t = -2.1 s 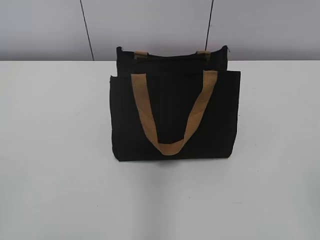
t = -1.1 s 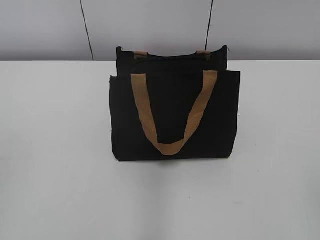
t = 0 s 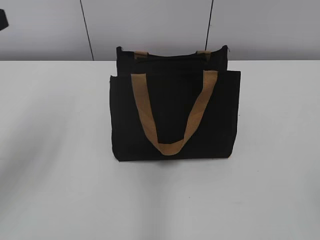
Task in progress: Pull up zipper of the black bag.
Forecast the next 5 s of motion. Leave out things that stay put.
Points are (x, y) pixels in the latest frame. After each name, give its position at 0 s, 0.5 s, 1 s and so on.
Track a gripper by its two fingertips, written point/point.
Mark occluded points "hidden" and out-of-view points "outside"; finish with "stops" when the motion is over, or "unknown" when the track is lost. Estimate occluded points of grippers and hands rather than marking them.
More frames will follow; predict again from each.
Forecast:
robot's left gripper: outside/(8, 21) (51, 46)/(63, 47) (61, 91)/(72, 93) (87, 114)/(97, 119) (101, 117)/(112, 125) (109, 111)/(120, 118) (117, 113)/(127, 120) (120, 106)/(129, 113) (121, 108)/(128, 114) (124, 110)/(125, 112) (115, 95)/(116, 95)

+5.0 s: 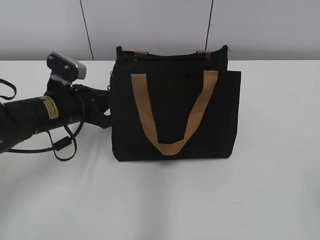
metal zipper pull with ring: (110, 82) (103, 48) (118, 58) (117, 55) (116, 55) (116, 55) (116, 55) (115, 55) (115, 54) (113, 50) (111, 46)
robot's left gripper: (117, 97)/(117, 97) (95, 47)/(95, 48) (97, 36)/(97, 36) (89, 29)/(90, 29) (91, 31)/(91, 31) (90, 32)/(91, 32) (90, 32)/(91, 32) (90, 32)/(91, 32) (90, 32)/(91, 32) (89, 35)/(90, 35) (84, 49)/(84, 49)
robot's right gripper: outside outside outside outside (288, 108)/(302, 96) (170, 88)/(180, 76) (120, 74)/(129, 62) (117, 80)/(124, 72) (112, 71)/(120, 63) (116, 66)/(116, 66) (114, 48)/(114, 48)

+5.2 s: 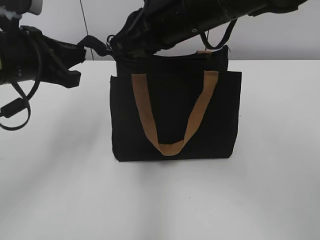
metal zipper pull with ring: (110, 44) (116, 45) (121, 47) (134, 52) (152, 57) (179, 60) (209, 56) (213, 58) (209, 64) stops
robot's left gripper: (82, 54)/(82, 54) (80, 57)/(80, 57) (78, 62)/(78, 62) (75, 69)/(75, 69) (69, 78)/(69, 78) (67, 81)/(67, 81) (67, 81)/(67, 81) (67, 81)/(67, 81) (56, 87)/(76, 91) (30, 105)/(55, 106) outside/(18, 105)
robot's right gripper: (114, 47)/(114, 47) (125, 48)/(125, 48) (133, 45)/(133, 45) (148, 49)/(148, 49) (161, 56)/(161, 56) (192, 62)/(192, 62) (220, 59)/(220, 59) (225, 60)/(225, 60) (219, 58)/(230, 57) (228, 53)/(241, 49) (255, 41)/(269, 36)

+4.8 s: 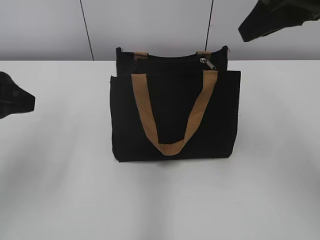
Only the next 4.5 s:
robot's left gripper: (9, 103)/(34, 105) outside outside outside outside outside outside outside outside outside
robot's right gripper: (242, 36)/(256, 32) (284, 74)/(299, 67) outside outside outside outside stops

